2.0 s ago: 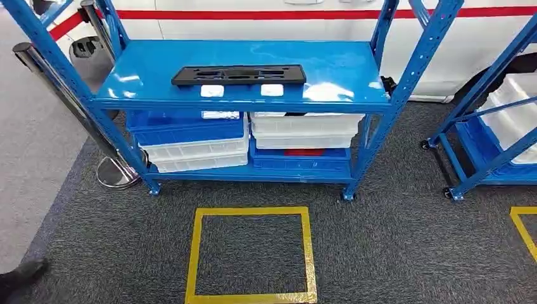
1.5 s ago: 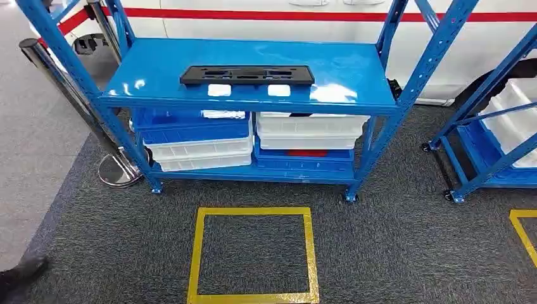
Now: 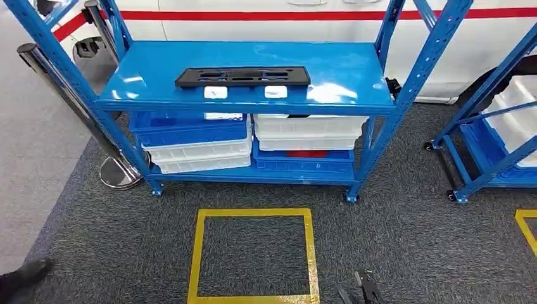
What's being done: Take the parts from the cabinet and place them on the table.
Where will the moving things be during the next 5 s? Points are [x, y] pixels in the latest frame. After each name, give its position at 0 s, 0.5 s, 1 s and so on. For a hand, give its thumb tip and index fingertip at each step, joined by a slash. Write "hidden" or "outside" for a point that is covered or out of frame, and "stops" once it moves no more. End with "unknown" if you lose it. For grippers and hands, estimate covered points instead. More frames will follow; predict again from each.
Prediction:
right robot hand: [357, 274]/[340, 287] [354, 273]/[333, 291] [356, 272]/[345, 294] [358, 276]/[351, 297] [360, 281]/[352, 301] outside outside outside outside outside outside

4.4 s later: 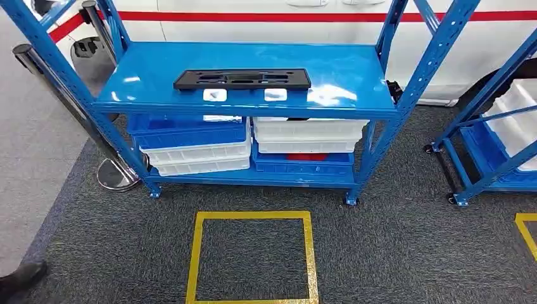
right robot hand: outside outside outside outside outside outside outside [370, 252]/[331, 180] [422, 232]/[360, 118] [398, 215]/[340, 113] [362, 189]/[320, 114]

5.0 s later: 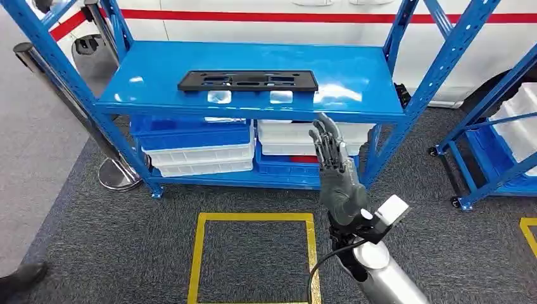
black license plate holder: [248, 81] [252, 95] [249, 111] [250, 129] [253, 146] [257, 163] [261, 176] [255, 178] [263, 177] [262, 171] [277, 160]
right robot hand: [362, 189]/[320, 113] [355, 195]/[320, 117] [347, 208]/[317, 127] [331, 226]/[300, 147] [292, 232]/[274, 158] [247, 233]/[247, 165] [228, 230]/[228, 172] [229, 215]/[216, 170] [241, 206]/[223, 165] [261, 187]/[249, 155] [276, 177]/[270, 159]

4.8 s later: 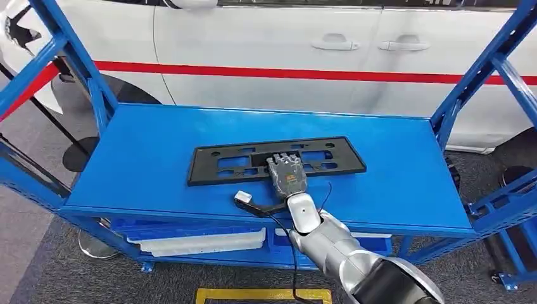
black license plate holder: [275, 160] [281, 160] [262, 145] [278, 144] [309, 161] [299, 183] [297, 216] [295, 229] [300, 242] [303, 247] [304, 254]
right robot hand: [275, 177]/[269, 160] [277, 175]/[271, 159] [271, 171]/[269, 150] [301, 177]/[295, 154] [328, 197]/[323, 170] [296, 228]/[306, 189] [282, 259]/[305, 225] [286, 269]/[313, 242] [298, 280]/[325, 254] [302, 284]/[329, 257] [303, 285]/[330, 260]

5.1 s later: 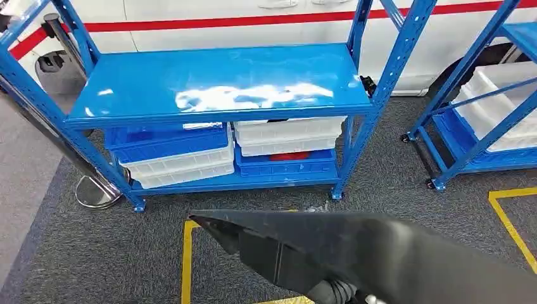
black license plate holder: [304, 256] [304, 250] [304, 247] [306, 250] [294, 276] [277, 292] [267, 280] [265, 244] [263, 226] [295, 224] [321, 234]
right robot hand: [304, 286]/[330, 261] [303, 285]/[330, 259] [303, 285]/[330, 258] [304, 286]/[331, 260] [287, 289]/[306, 263] [272, 296]/[289, 274] [265, 294]/[283, 270] [275, 274]/[291, 243] [276, 254]/[288, 224] [286, 249]/[308, 223] [315, 274]/[341, 238]

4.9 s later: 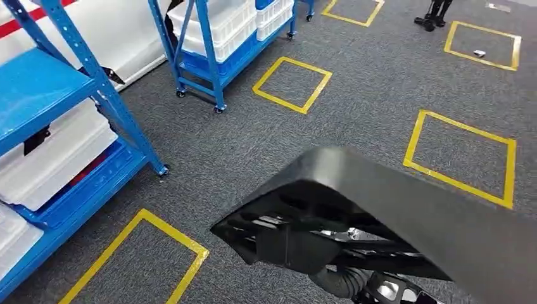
black license plate holder: [319, 228] [331, 255] [328, 275] [317, 273] [305, 254] [303, 199] [309, 194] [315, 199] [319, 201] [324, 203] [327, 203]
right robot hand: [311, 270]/[337, 233] [330, 293]/[358, 259] outside [304, 303]/[323, 274] [294, 288]/[311, 260] [299, 242]/[307, 205] [304, 239]/[312, 200] [309, 246]/[317, 206] [313, 249]/[321, 210] [317, 252]/[325, 214] [321, 251]/[328, 213]

